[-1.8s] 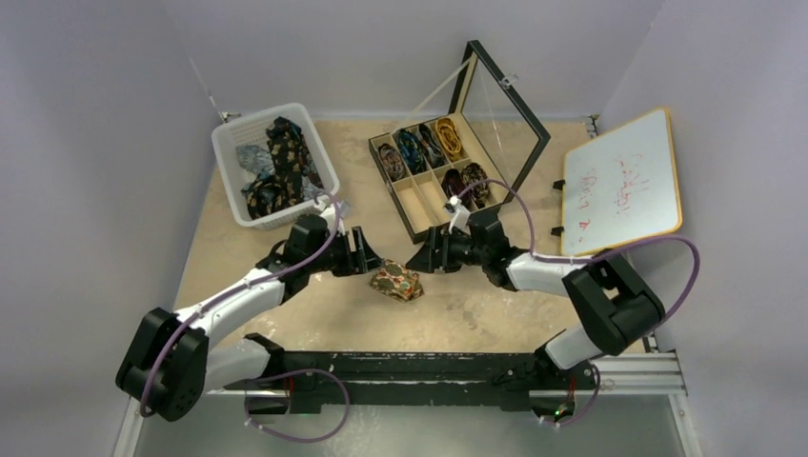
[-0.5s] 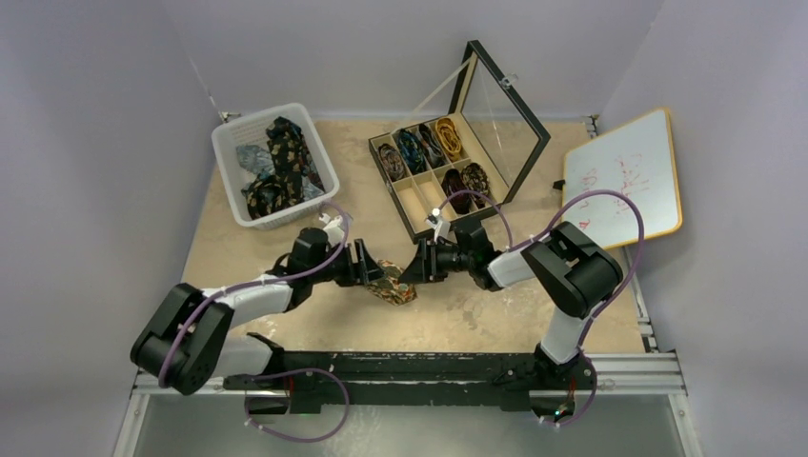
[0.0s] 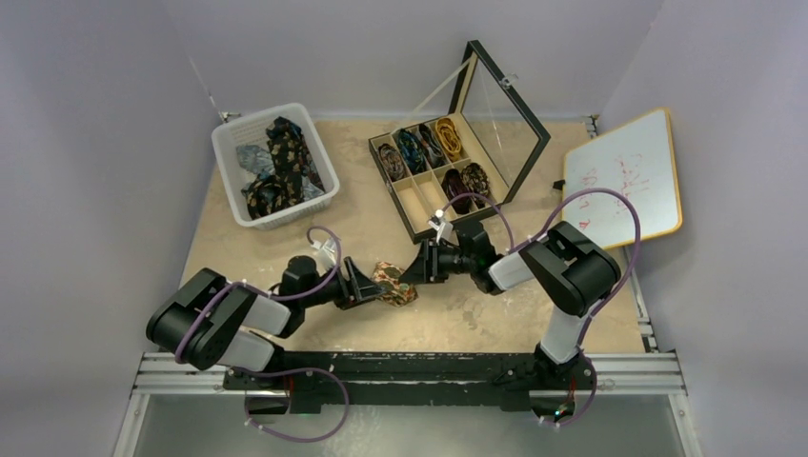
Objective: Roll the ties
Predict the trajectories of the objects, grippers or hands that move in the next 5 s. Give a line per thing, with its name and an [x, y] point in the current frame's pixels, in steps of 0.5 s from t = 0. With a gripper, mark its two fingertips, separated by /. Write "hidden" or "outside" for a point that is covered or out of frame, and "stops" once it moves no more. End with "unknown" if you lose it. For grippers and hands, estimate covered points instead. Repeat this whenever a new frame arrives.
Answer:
robot's left gripper: [375, 295]/[386, 289] [372, 291]/[384, 283] [378, 283]/[390, 275] [388, 290]/[393, 284] [390, 286]/[394, 283] [389, 277]/[392, 277] stops
robot's right gripper: [399, 280]/[407, 279] [400, 281]/[407, 281] [398, 279]/[405, 279] [399, 281]/[405, 282] [400, 284]/[409, 284] [404, 280]/[410, 272] [406, 294]/[400, 280] [407, 292]/[401, 284] [405, 288]/[403, 295] [415, 294]/[405, 287] [396, 279]/[395, 259]

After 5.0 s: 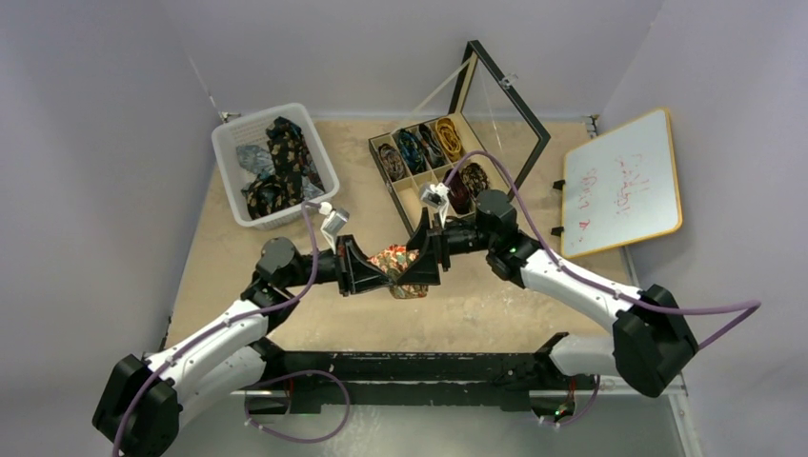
rolled floral tie: [400, 270] [395, 276] [387, 285] [382, 294] [380, 297] [375, 300] [371, 301] [367, 304] stops
robot's left gripper: [395, 277]/[395, 278] [395, 275]/[396, 275] [386, 293]/[387, 293] [369, 292]/[379, 285] [353, 285]/[371, 275] [360, 284]/[371, 276] [366, 282]/[373, 276] [364, 285]/[373, 276] [344, 279]/[360, 269] [339, 298]/[354, 287] [336, 304]/[351, 291]
robot's right gripper: [396, 280]/[395, 259] [396, 282]/[398, 263] [394, 294]/[403, 290] [389, 277]/[402, 274] [378, 280]/[393, 277] [378, 282]/[384, 280] [374, 285]/[376, 284] [373, 288]/[374, 288] [375, 281]/[386, 278] [371, 292]/[392, 282] [362, 304]/[388, 286]

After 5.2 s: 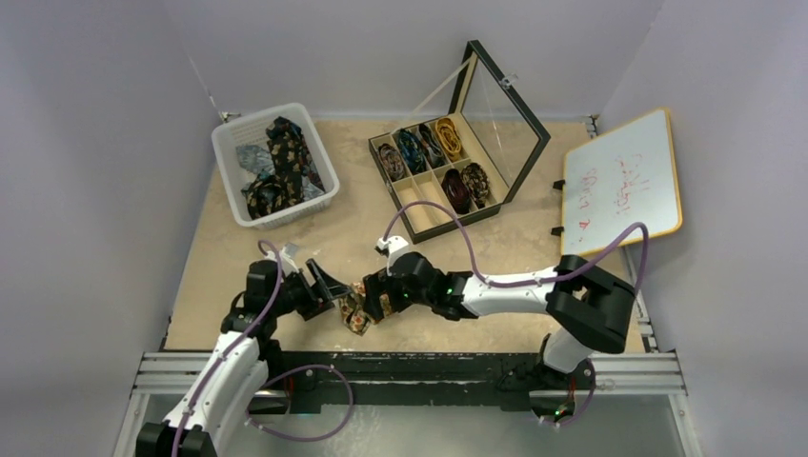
robot's left gripper: [334, 302]/[350, 289] [334, 301]/[349, 287] [334, 303]/[349, 290] [333, 296]/[349, 283] [332, 291]/[348, 278] [333, 290]/[348, 275] [330, 288]/[344, 272] [331, 292]/[347, 275] [334, 288]/[351, 274] stops
robot's right gripper: [364, 308]/[391, 290] [359, 311]/[387, 293] [365, 305]/[378, 296] [360, 301]/[370, 295] [351, 304]/[363, 298] [344, 295]/[358, 291] [341, 296]/[366, 288] [337, 298]/[369, 285] [365, 274]/[383, 269] [365, 284]/[374, 282] [369, 289]/[376, 287]

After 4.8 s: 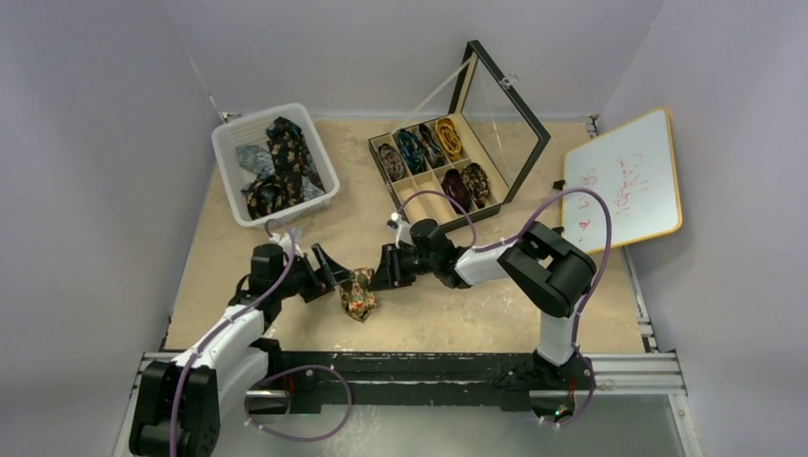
rolled floral tie: [357, 294] [359, 294] [359, 293] [360, 294] [362, 297] [364, 300] [366, 297] [366, 283] [366, 276] stops
robot's left gripper: [334, 285]/[353, 274] [341, 285]/[358, 275] [336, 273]/[355, 264] [349, 290]/[362, 281] [355, 297]/[361, 290] [358, 295]/[363, 288] [365, 296]/[368, 292] [364, 280]/[366, 278] [365, 268]/[366, 269] stops
robot's right gripper: [368, 287]/[375, 286] [368, 289]/[375, 287] [368, 290]/[374, 288] [368, 290]/[374, 288] [368, 290]/[374, 289] [369, 292]/[375, 291] [370, 294]/[375, 293] [381, 274]/[393, 269] [383, 276]/[388, 262] [372, 286]/[374, 272] [369, 288]/[370, 280]

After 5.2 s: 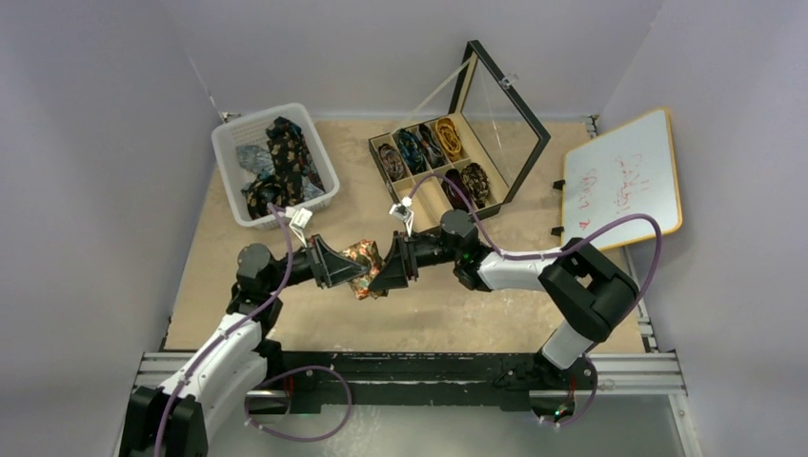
rolled floral tie: [365, 269] [366, 269] [369, 274] [380, 231] [420, 167] [441, 178] [438, 184] [433, 190] [434, 189] [439, 185] [433, 191]
robot's left gripper: [366, 266]/[367, 268] [365, 265]/[366, 266] [360, 264]/[367, 266] [342, 263]/[357, 256] [336, 270]/[355, 262] stops
robot's right gripper: [368, 286]/[369, 280] [367, 282]/[367, 281] [369, 286]/[369, 285] [378, 240]/[380, 239] [428, 181]/[433, 180] [444, 188]/[449, 187] [438, 192]/[443, 191] [438, 202]/[442, 201] [441, 196]/[445, 195] [445, 192]/[450, 191] [438, 198]/[443, 196]

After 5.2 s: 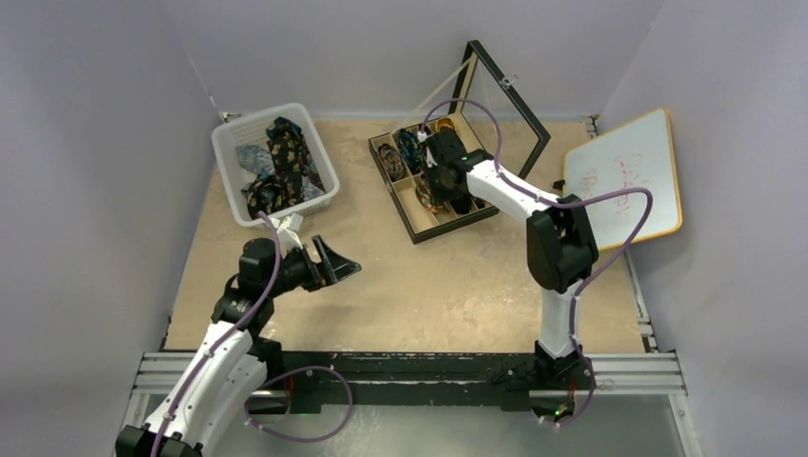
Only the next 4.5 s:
robot's left gripper: [340, 272]/[359, 265] [340, 272]/[359, 266] [340, 272]/[359, 266] [340, 272]/[359, 266] [341, 272]/[360, 266] [341, 272]/[360, 265] [342, 272]/[361, 265] [344, 271]/[362, 265] [344, 271]/[362, 265] [330, 240]/[354, 236]
robot's right gripper: [436, 201]/[441, 199] [437, 198]/[442, 197] [440, 198]/[444, 197] [439, 204]/[444, 203] [436, 209]/[440, 207] [437, 209]/[442, 208] [430, 206]/[448, 201] [437, 198]/[442, 197] [441, 198]/[443, 197] [432, 166]/[466, 159]

